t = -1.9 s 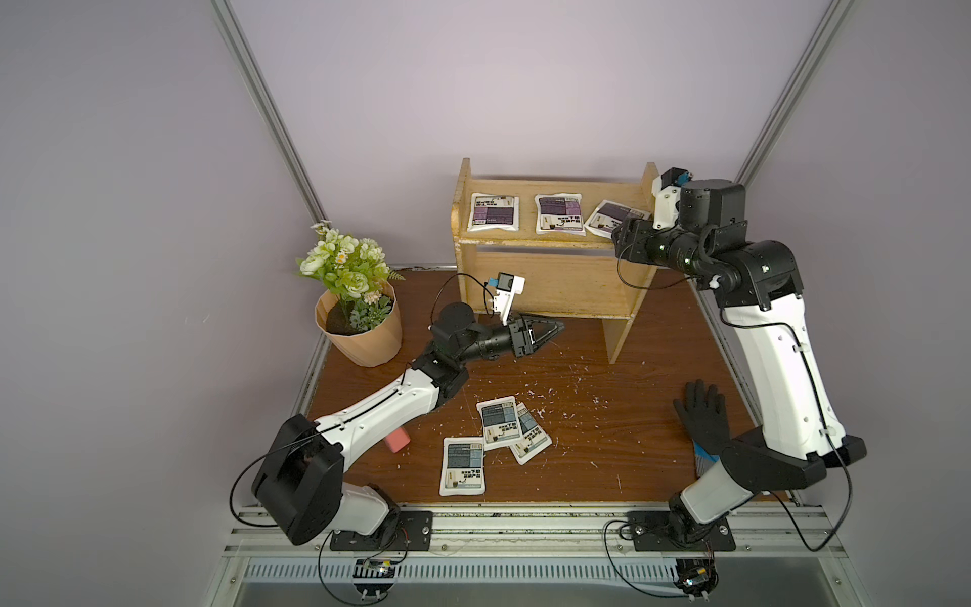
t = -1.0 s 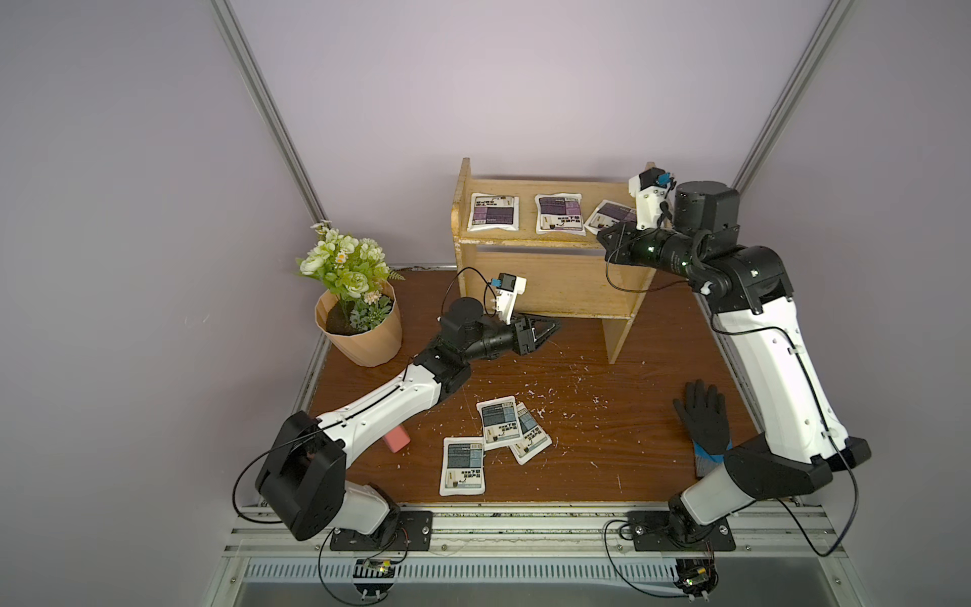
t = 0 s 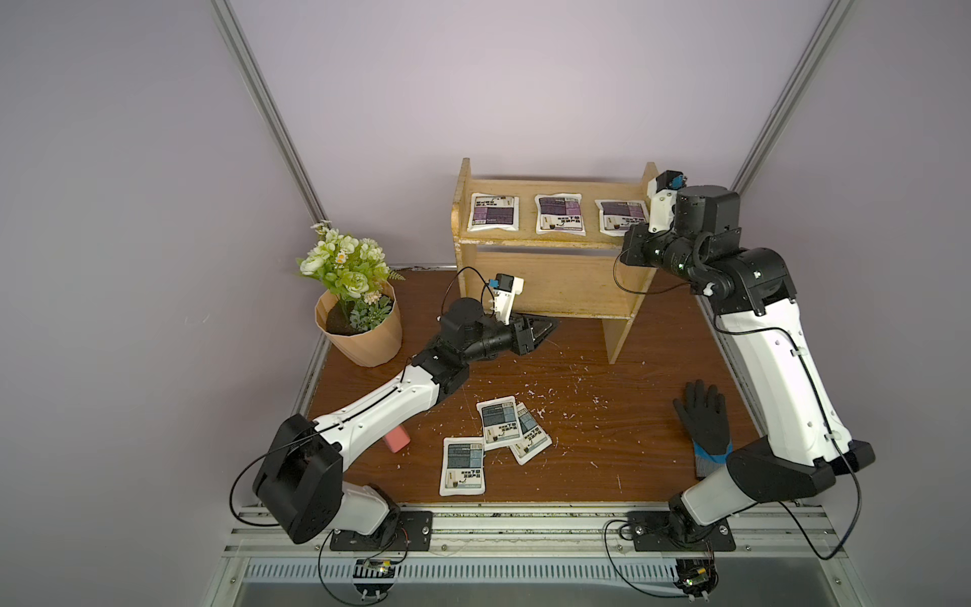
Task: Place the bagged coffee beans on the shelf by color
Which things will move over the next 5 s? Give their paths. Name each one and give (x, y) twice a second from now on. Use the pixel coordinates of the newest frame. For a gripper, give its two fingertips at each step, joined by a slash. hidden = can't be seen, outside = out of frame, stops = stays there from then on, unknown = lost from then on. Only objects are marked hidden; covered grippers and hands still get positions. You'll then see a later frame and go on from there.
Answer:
blue-gray coffee bag: (499, 422) (499, 422) (499, 422) (499, 422) (499, 422) (495, 421) (492, 417) (494, 360) (504, 335) (507, 335) (507, 326)
robot's left gripper: (549, 320)/(557, 323) (534, 334)/(545, 337) (488, 409)/(503, 410) (477, 427)/(493, 425) (481, 428)/(495, 426) (485, 426)/(498, 424) (491, 425)/(492, 425) (495, 368)/(496, 368) (503, 342)/(504, 343) (503, 342)/(504, 343) (504, 331)/(505, 332)
robot's right gripper: (627, 232)/(627, 232) (627, 255)/(627, 255) (561, 392)/(570, 391) (524, 420)/(536, 417) (511, 423)/(522, 422) (505, 429)/(514, 428) (500, 425)/(508, 426) (502, 391)/(511, 388) (507, 354)/(518, 350) (513, 343)/(517, 342) (512, 337)/(515, 336)

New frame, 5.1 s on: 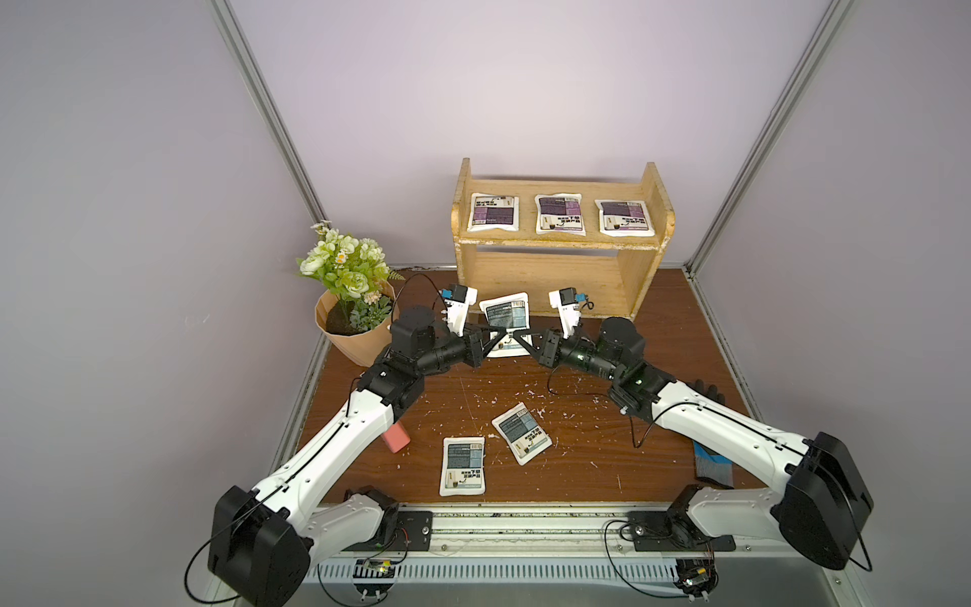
blue-gray coffee bag: (507, 325) (511, 316) (501, 275) (489, 273) stops
robot's left gripper: (503, 330)/(504, 331) (483, 323)/(499, 325) (460, 327)/(478, 327) (453, 328)/(471, 327) (452, 331)/(469, 329) (454, 334)/(471, 332) (467, 360)/(483, 360) (484, 400)/(502, 404) (480, 403)/(499, 407) (478, 397)/(496, 399) (488, 405)/(504, 407)
robot's right gripper: (512, 336)/(514, 336) (518, 325)/(518, 325) (505, 282)/(506, 282) (492, 278)/(493, 278) (476, 282)/(491, 283) (495, 286)/(518, 286) (527, 341)/(546, 338) (533, 434)/(553, 427) (518, 434)/(538, 424) (521, 413)/(542, 408) (532, 381)/(553, 384)

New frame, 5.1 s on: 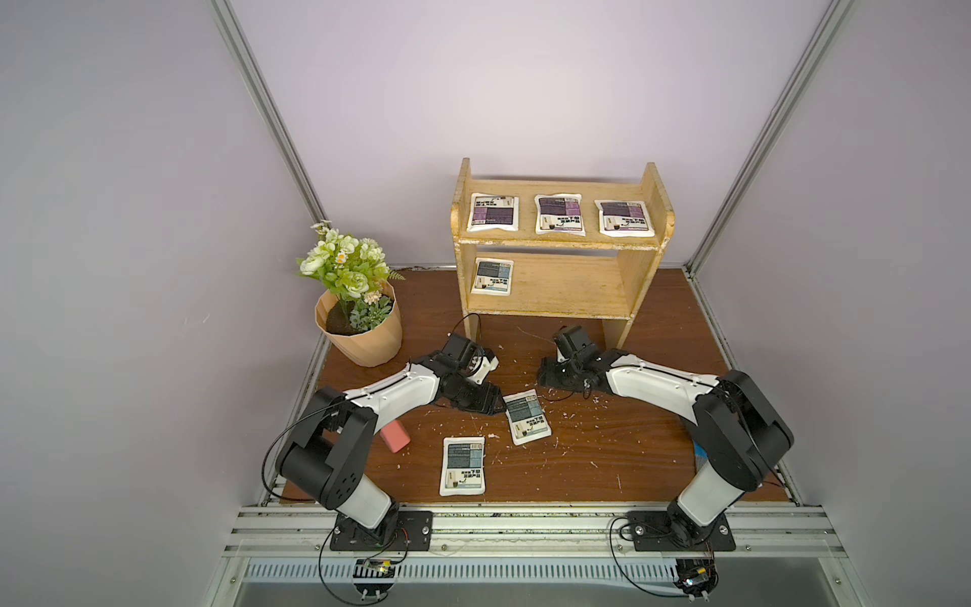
blue-gray coffee bag: (526, 417) (527, 417) (528, 416) (527, 413) (530, 397) (534, 364) (532, 345) (534, 333) (540, 307) (546, 276) (546, 275)
robot's left gripper: (489, 407)/(506, 409) (489, 424)/(507, 422) (514, 429)/(531, 426) (521, 427)/(521, 427) (520, 406)/(520, 406) (527, 383)/(527, 383) (526, 354)/(526, 354) (523, 354)/(523, 354) (483, 343)/(496, 339) (460, 375)/(474, 369) (458, 374)/(472, 368)
robot's right gripper: (535, 376)/(555, 379) (536, 399)/(553, 401) (534, 419)/(548, 419) (530, 420)/(542, 421) (538, 408)/(552, 408) (540, 370)/(546, 369) (541, 359)/(545, 359) (543, 353)/(544, 353) (553, 313)/(554, 313) (550, 292)/(551, 292) (548, 285)/(550, 285)

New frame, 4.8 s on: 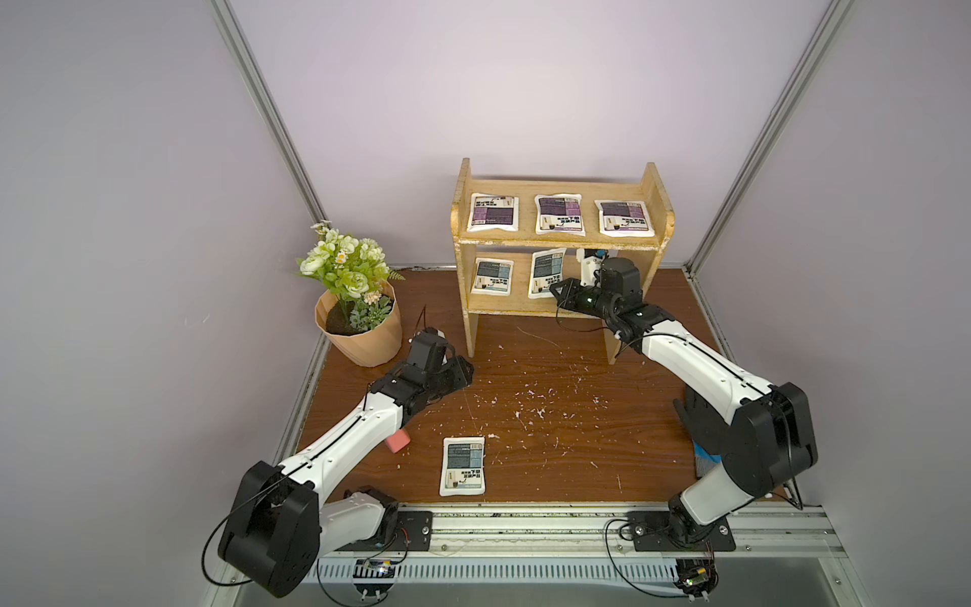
blue-gray coffee bag: (463, 466) (463, 466) (463, 466) (463, 466) (465, 465) (467, 464) (486, 451) (503, 421) (516, 372) (520, 338) (522, 321)
robot's left gripper: (458, 374)/(472, 368) (458, 375)/(472, 368) (455, 380)/(470, 373) (444, 399)/(461, 393) (432, 461)/(451, 455) (447, 470)/(464, 462) (486, 457)/(487, 456) (497, 415)/(498, 415) (505, 370)/(506, 369) (509, 336)/(509, 336) (515, 325)/(515, 324)
robot's right gripper: (550, 286)/(551, 286) (543, 287)/(553, 288) (561, 293)/(580, 295) (516, 395)/(529, 389) (492, 454)/(503, 447) (483, 463)/(491, 457) (481, 468)/(488, 464) (525, 388)/(535, 385) (533, 373)/(543, 372) (542, 357)/(553, 357) (541, 342)/(550, 344)

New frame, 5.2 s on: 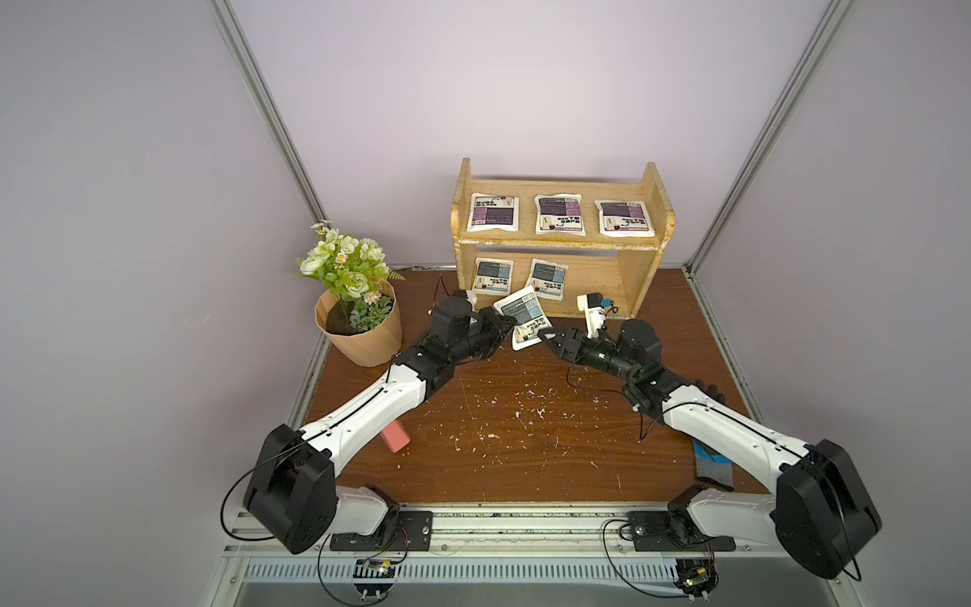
blue-gray coffee bag: (523, 317) (529, 310) (537, 307) (593, 282) (597, 281) (596, 277) (593, 283) stops
robot's left gripper: (517, 322)/(517, 322) (523, 314)/(523, 314) (516, 321)/(523, 311) (497, 315)/(507, 308) (491, 313)/(502, 305) (484, 315)/(495, 307) (486, 313)/(497, 306) (484, 315)/(495, 307) (476, 321)/(487, 313) stops
robot's right gripper: (538, 334)/(544, 336) (536, 325)/(536, 325) (545, 322)/(546, 322) (591, 299)/(593, 300) (596, 293)/(597, 294) (591, 284)/(595, 289) (598, 286)/(613, 302) (592, 289)/(599, 295) (571, 300)/(573, 301) (586, 294)/(588, 295) (588, 289)/(590, 290)

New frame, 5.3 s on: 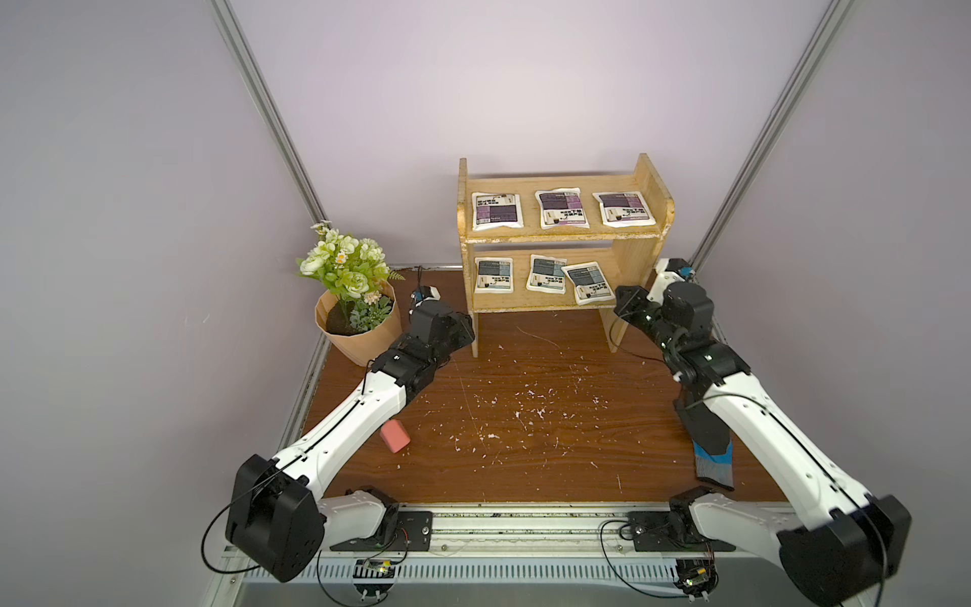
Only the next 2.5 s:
robot's left gripper: (456, 324)/(469, 317) (388, 342)/(425, 329) (373, 357)/(409, 347) (363, 365)/(400, 354) (370, 358)/(406, 351) (371, 354)/(408, 348)
robot's right gripper: (615, 287)/(618, 289) (676, 360)/(689, 370) (669, 365)/(689, 375) (645, 359)/(669, 363) (630, 355)/(666, 358) (630, 354)/(666, 357)

